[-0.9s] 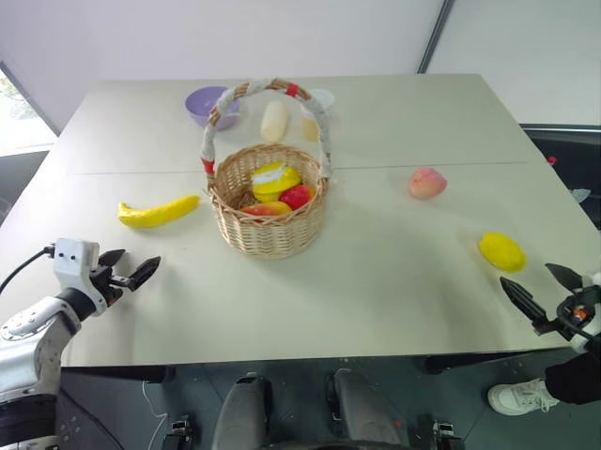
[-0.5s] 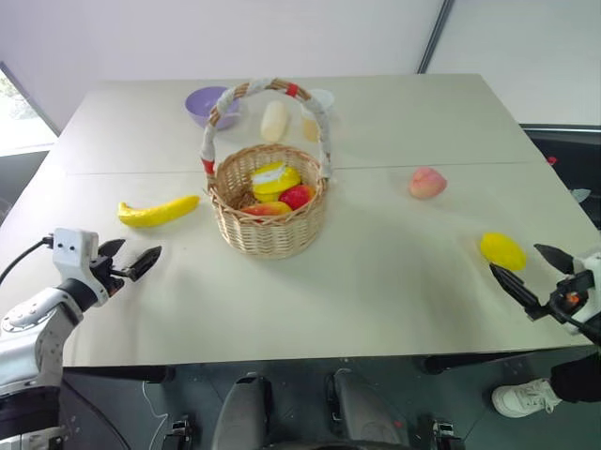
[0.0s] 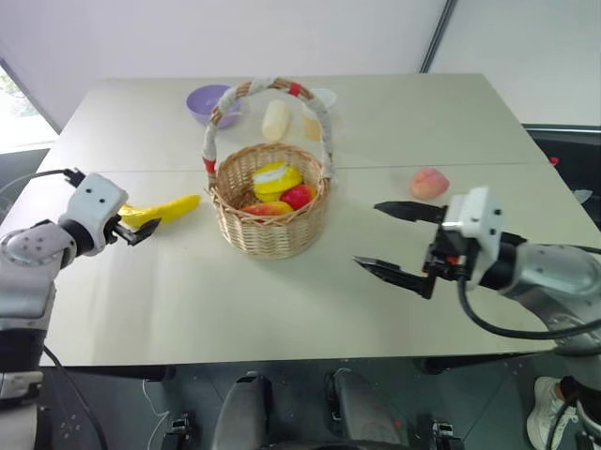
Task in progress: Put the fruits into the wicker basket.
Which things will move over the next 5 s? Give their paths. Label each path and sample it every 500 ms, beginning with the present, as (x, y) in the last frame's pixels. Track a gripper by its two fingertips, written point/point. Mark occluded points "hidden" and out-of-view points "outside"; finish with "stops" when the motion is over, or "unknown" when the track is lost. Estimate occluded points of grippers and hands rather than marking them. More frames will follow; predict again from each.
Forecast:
yellow banana: (159, 213) (159, 213) (145, 199) (162, 201) (222, 192) (268, 190) stops
pink peach: (427, 183) (427, 183) (427, 183) (427, 183) (427, 183) (427, 183) (402, 185) (378, 187) (319, 192) hidden hidden
left gripper: (129, 207)/(161, 218) (150, 203)/(172, 225) (139, 191)/(157, 207) (157, 193)/(177, 209) (229, 168)/(248, 192) (291, 168)/(307, 198) (266, 179)/(283, 207) (241, 189)/(259, 216) (221, 198)/(238, 222) (269, 209)/(284, 238) (318, 220)/(331, 254)
right gripper: (353, 258)/(373, 206) (313, 271)/(327, 214) (317, 265)/(332, 209) (334, 246)/(353, 197) (370, 222)/(399, 186) (406, 200)/(445, 179) (380, 202)/(414, 175) (355, 204)/(383, 170) (298, 208)/(321, 171) (365, 224)/(394, 194) (431, 240)/(468, 218)

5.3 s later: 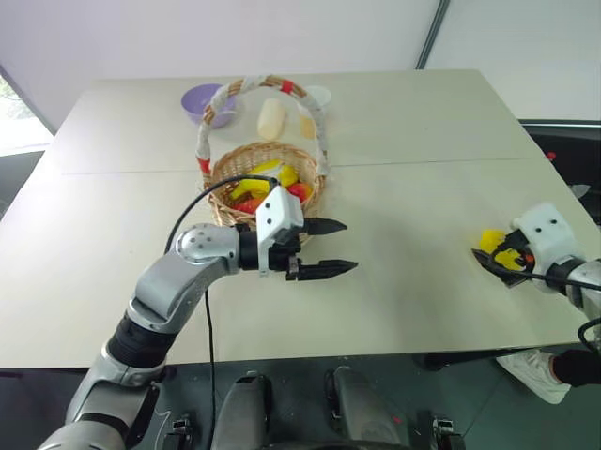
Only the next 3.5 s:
yellow banana: (266, 189) (266, 189) (266, 189) (266, 189) (266, 189) (266, 189) (326, 171) (416, 144)
yellow lemon: (501, 251) (482, 232) (384, 190) (295, 175) (304, 187) (299, 187) (361, 175) (455, 157)
wicker basket: (268, 184) (268, 184) (268, 184) (268, 184) (268, 184) (266, 183) (332, 164) (432, 140)
left gripper: (347, 227)/(359, 263) (315, 217)/(328, 251) (253, 202)/(270, 230) (217, 202)/(237, 225) (219, 191)/(241, 213) (224, 181)/(247, 201) (235, 182)/(256, 203) (246, 177)/(266, 199)
right gripper: (471, 249)/(512, 232) (458, 235)/(486, 217) (364, 197)/(387, 174) (272, 180)/(297, 146) (288, 178)/(317, 141) (308, 163)/(332, 149) (383, 152)/(394, 146) (485, 142)/(494, 137)

